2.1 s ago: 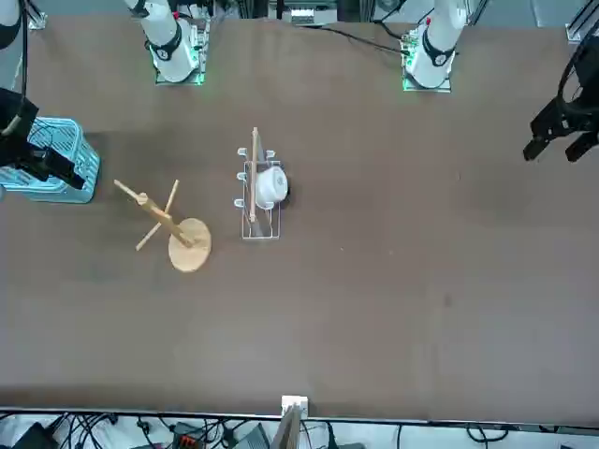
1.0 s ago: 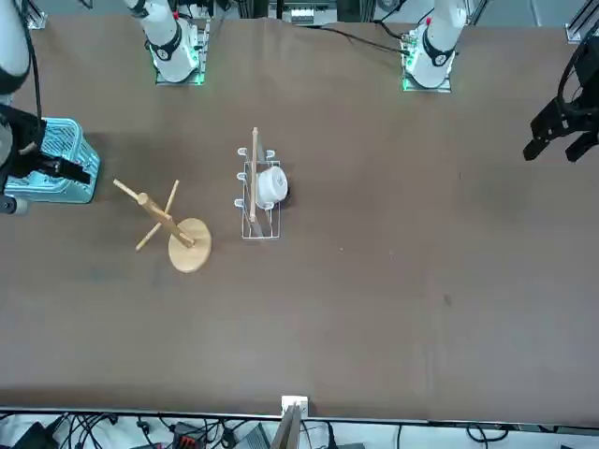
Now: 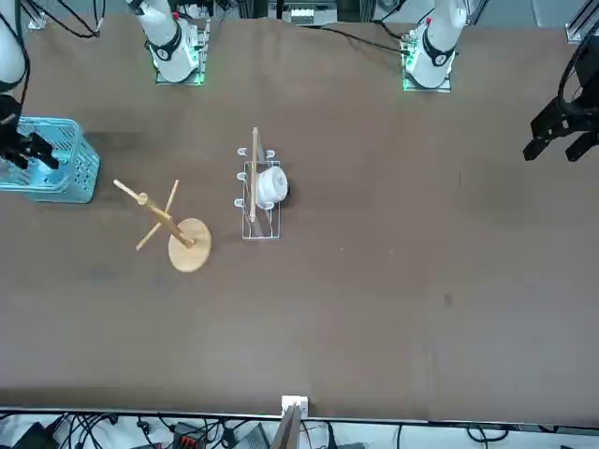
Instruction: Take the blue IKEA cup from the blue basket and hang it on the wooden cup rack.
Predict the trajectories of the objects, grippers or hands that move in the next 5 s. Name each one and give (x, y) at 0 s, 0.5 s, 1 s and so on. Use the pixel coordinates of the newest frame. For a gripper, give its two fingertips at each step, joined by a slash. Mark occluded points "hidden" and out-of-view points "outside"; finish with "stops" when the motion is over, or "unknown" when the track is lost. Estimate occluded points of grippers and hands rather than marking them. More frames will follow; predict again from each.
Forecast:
left gripper: (57, 166)/(25, 166) (50, 162)/(19, 166) (51, 163)/(22, 168) (58, 166)/(32, 172) (63, 169)/(38, 176) (65, 170)/(39, 178) (64, 170)/(39, 177) (64, 168)/(39, 175) (65, 166)/(40, 174) stops

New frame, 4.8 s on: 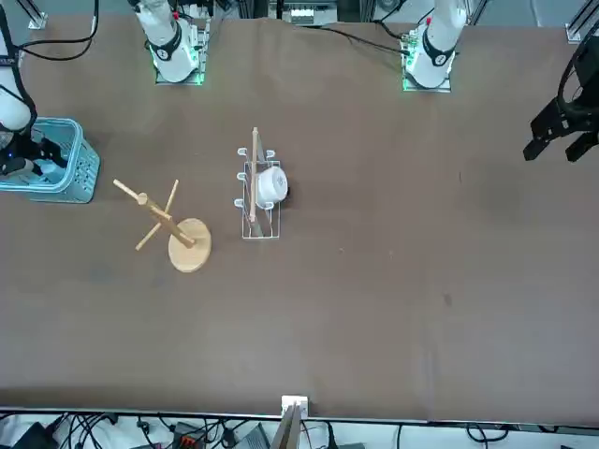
light blue cup: (51, 170) (54, 169) (56, 167) (57, 166) (57, 165) (53, 163) (40, 160) (19, 152) (16, 144) (34, 144) (62, 170)
left gripper: (66, 166)/(41, 173) (67, 162)/(44, 170) (68, 159)/(46, 168) (68, 158)/(47, 168) (68, 157)/(48, 166) (61, 154)/(40, 165) (45, 148)/(22, 159) (21, 137)/(0, 150) (11, 119)/(0, 150) (31, 118)/(18, 156) (59, 144)/(48, 184)

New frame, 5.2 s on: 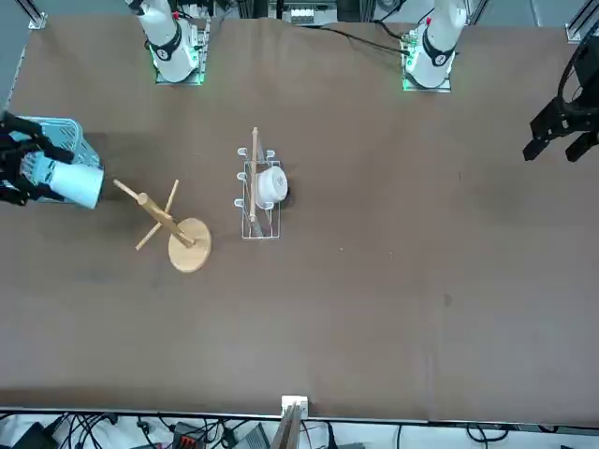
light blue cup: (76, 183) (91, 194) (97, 196) (95, 192) (81, 174) (88, 174) (102, 180) (111, 189) (116, 191) (123, 193) (129, 194)
left gripper: (73, 157)/(63, 197) (88, 169)/(78, 207) (95, 171)/(85, 209) (93, 166)/(82, 204) (79, 148)/(70, 188) (86, 148)/(77, 188) (100, 156)/(89, 194) (109, 165)/(99, 202) (114, 167)/(102, 204) (113, 167)/(101, 204) (101, 163)/(86, 199)

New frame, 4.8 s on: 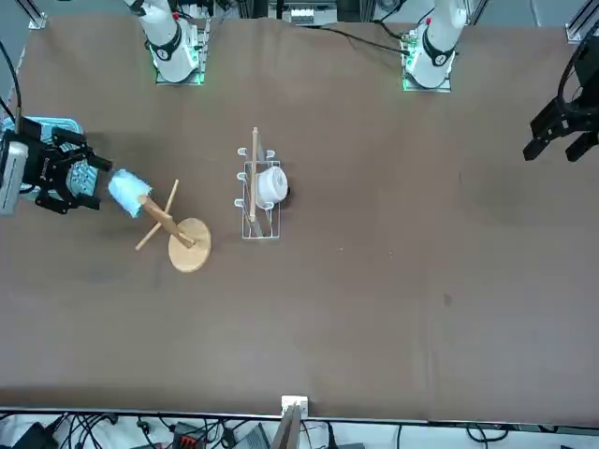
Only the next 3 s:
left gripper: (111, 166)/(99, 204) (90, 159)/(72, 194) (76, 151)/(49, 176) (77, 152)/(42, 164) (82, 158)/(47, 162) (88, 165)/(53, 162) (92, 169)/(58, 163)

